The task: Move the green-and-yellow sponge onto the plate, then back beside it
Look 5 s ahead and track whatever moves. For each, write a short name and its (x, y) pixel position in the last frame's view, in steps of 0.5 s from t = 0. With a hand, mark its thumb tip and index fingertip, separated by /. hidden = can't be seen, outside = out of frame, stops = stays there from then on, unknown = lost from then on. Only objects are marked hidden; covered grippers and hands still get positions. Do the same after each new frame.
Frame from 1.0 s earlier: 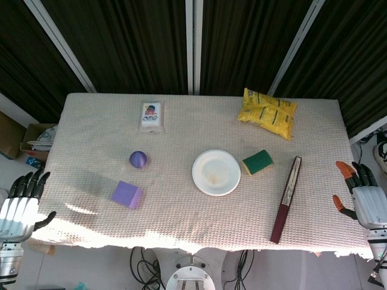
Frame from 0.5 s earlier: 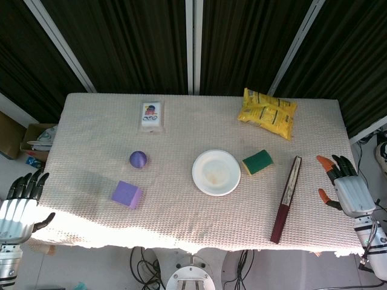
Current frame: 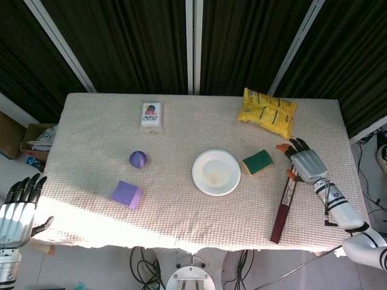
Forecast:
green-and-yellow sponge: (258, 162) (258, 162) (257, 162) (258, 162) (256, 161) (234, 167) (216, 172) (218, 172) (216, 172) (224, 168) (220, 171)
left robot hand: (53, 217)/(46, 177) (53, 218)/(47, 178) (53, 219)/(46, 179) (53, 220)/(47, 179) (54, 220)/(47, 179) (54, 217)/(47, 178) (51, 219)/(43, 180) (50, 221)/(42, 181) stops
right robot hand: (288, 171)/(277, 146) (274, 167)/(262, 148) (265, 168)/(253, 149) (265, 167)/(255, 153) (264, 165)/(254, 152) (240, 170)/(230, 157) (221, 176)/(210, 163) (224, 177)/(213, 165) (221, 177)/(210, 165) (229, 173)/(219, 161) (226, 176)/(215, 166)

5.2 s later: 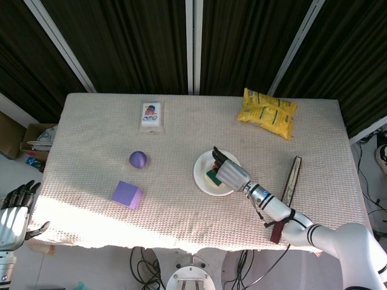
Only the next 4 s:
green-and-yellow sponge: (218, 173) (219, 171) (219, 169) (216, 166) (231, 158) (253, 148) (257, 148) stops
left robot hand: (48, 222)/(40, 183) (48, 222)/(39, 183) (48, 223)/(39, 184) (48, 224)/(38, 185) (48, 224)/(38, 184) (50, 223)/(41, 184) (51, 222)/(41, 182) (54, 218)/(45, 179) (58, 216)/(50, 176)
right robot hand: (224, 178)/(213, 167) (224, 176)/(213, 165) (224, 174)/(213, 164) (221, 171)/(209, 162) (235, 164)/(224, 153) (256, 155)/(246, 138) (267, 156)/(256, 131) (300, 169)/(293, 140) (331, 188)/(330, 156)

